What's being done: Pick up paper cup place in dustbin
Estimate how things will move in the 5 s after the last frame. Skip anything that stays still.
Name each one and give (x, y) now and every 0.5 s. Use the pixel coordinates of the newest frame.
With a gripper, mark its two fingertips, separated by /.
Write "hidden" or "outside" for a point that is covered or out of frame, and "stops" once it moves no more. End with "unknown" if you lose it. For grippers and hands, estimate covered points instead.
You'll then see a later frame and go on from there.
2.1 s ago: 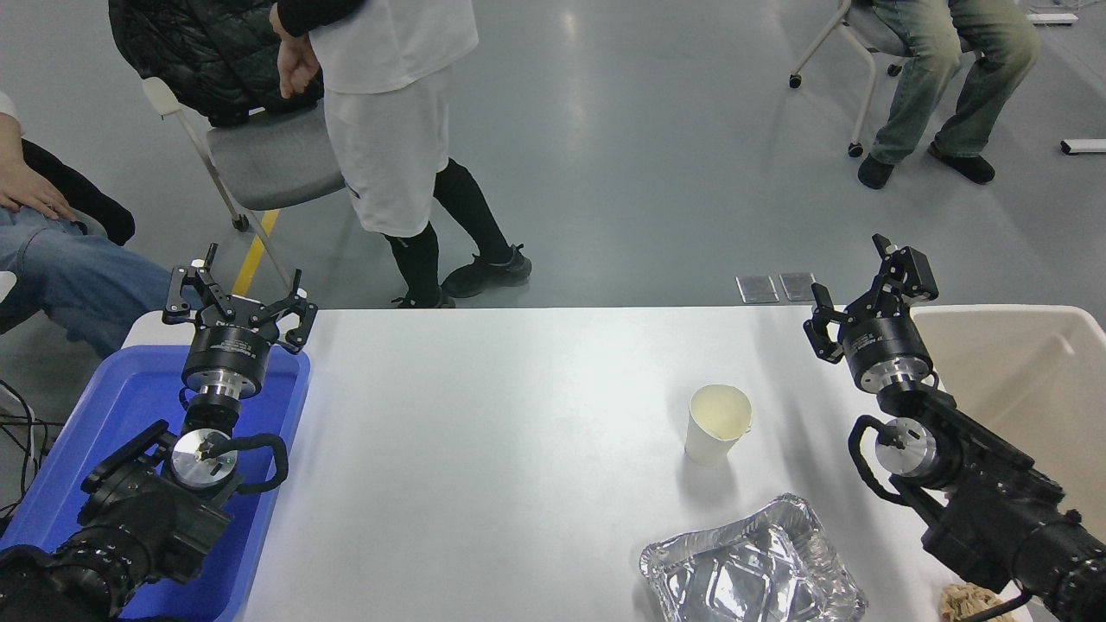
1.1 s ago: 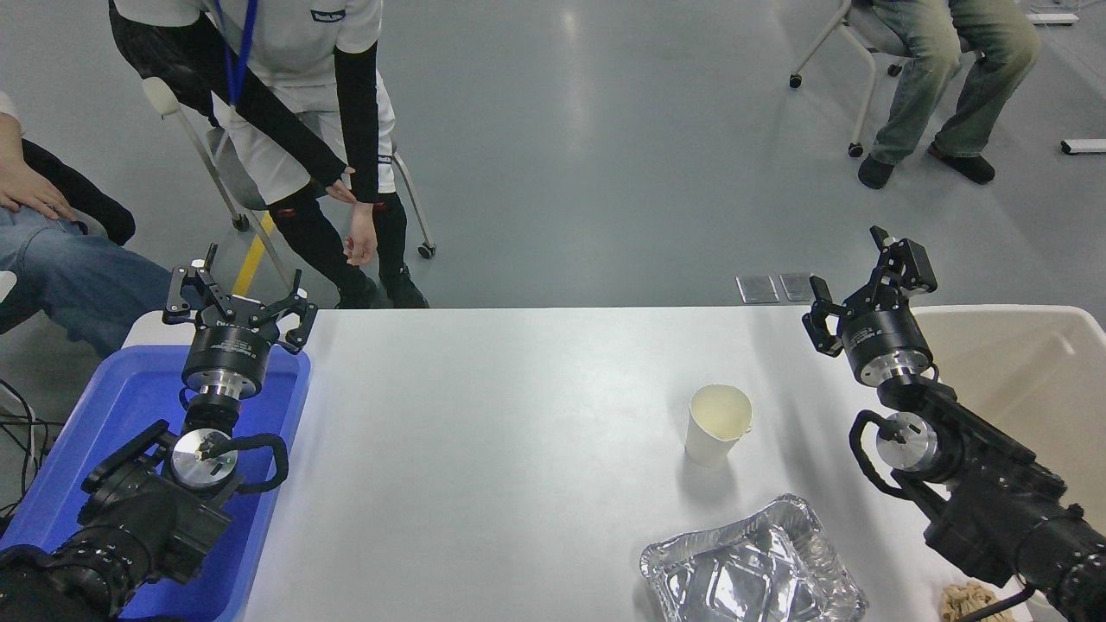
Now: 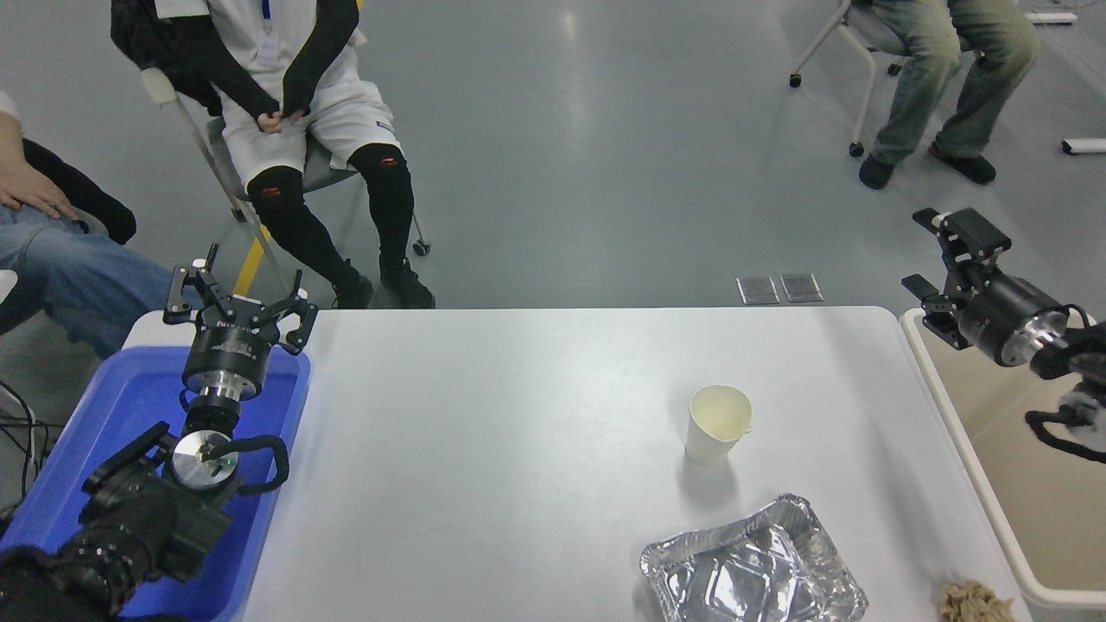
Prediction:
robot's right gripper: (908, 220)/(898, 280) (919, 248)/(940, 307) (895, 293)/(947, 337) (839, 244)/(915, 249) (761, 243)/(839, 221) (730, 256)/(807, 240) (714, 297)/(787, 289) (711, 347)/(777, 351) (728, 359)/(791, 358) (724, 393)/(786, 392) (721, 419)/(781, 417)

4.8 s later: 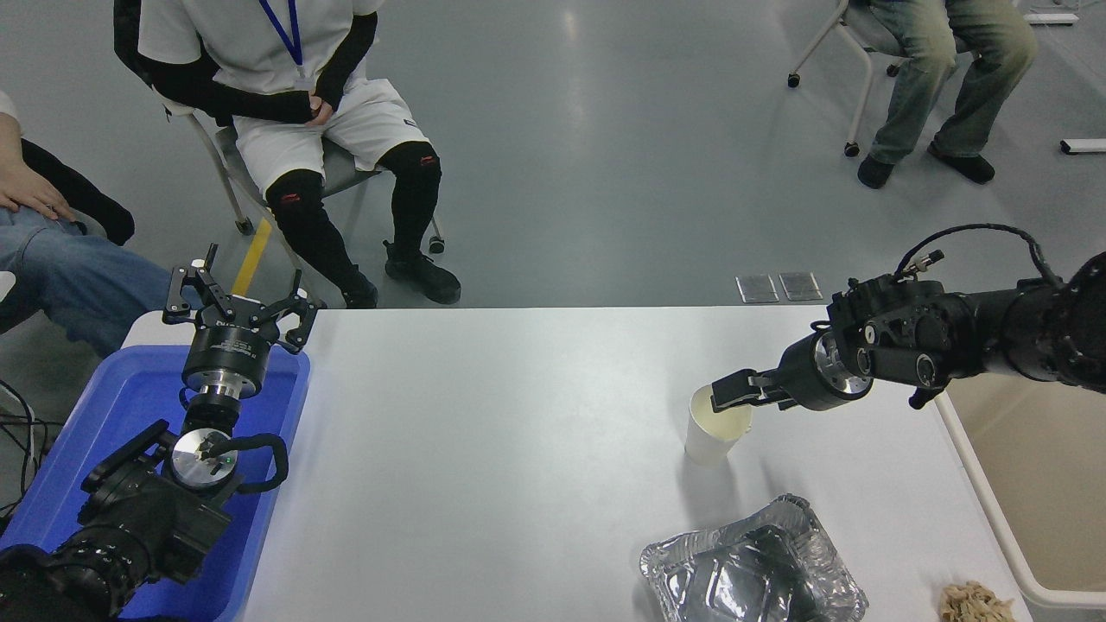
white paper cup: (717, 423) (717, 423) (717, 423) (719, 423) (734, 408) (770, 309) (811, 211) (860, 175) (1013, 209) hidden hidden
robot's right gripper: (722, 413)/(783, 410) (722, 426)/(775, 423) (741, 431)/(741, 431) (743, 429)/(743, 429) (760, 409)/(760, 409) (802, 303)/(802, 303) (847, 199)/(847, 199) (886, 177)/(886, 177) (1063, 215)/(1063, 215) outside outside

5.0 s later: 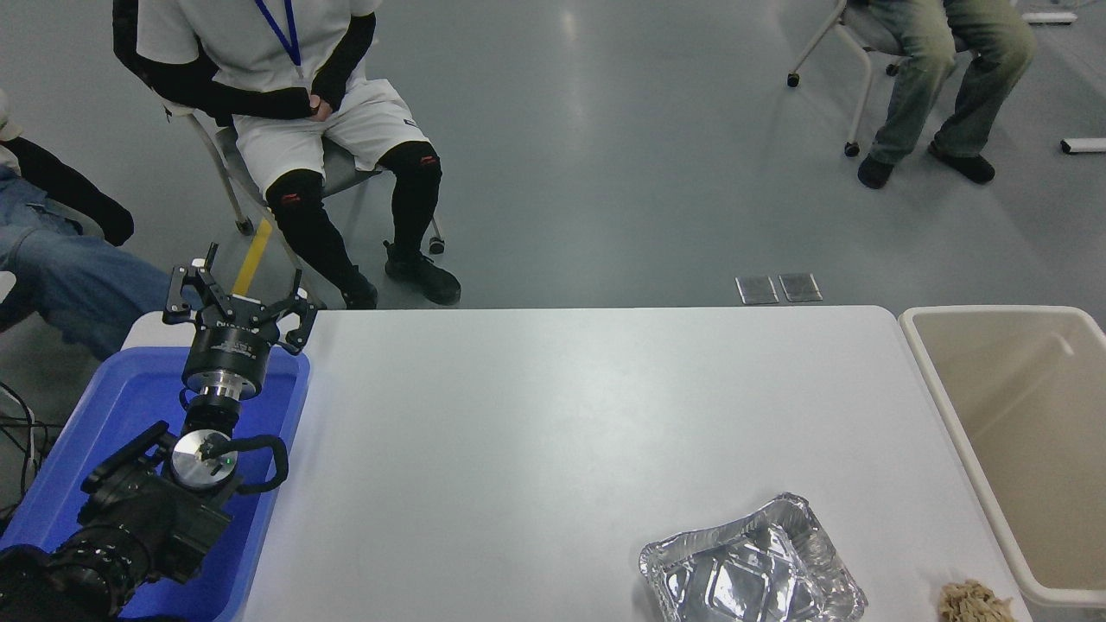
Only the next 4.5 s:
white paper cup: hidden (1099, 403) (1086, 420) (1085, 436) (1051, 500) hidden hidden hidden hidden hidden
robot's right gripper: outside outside outside outside outside outside outside (1077, 368)/outside (999, 376)/(1073, 415) (949, 382)/(1036, 403)

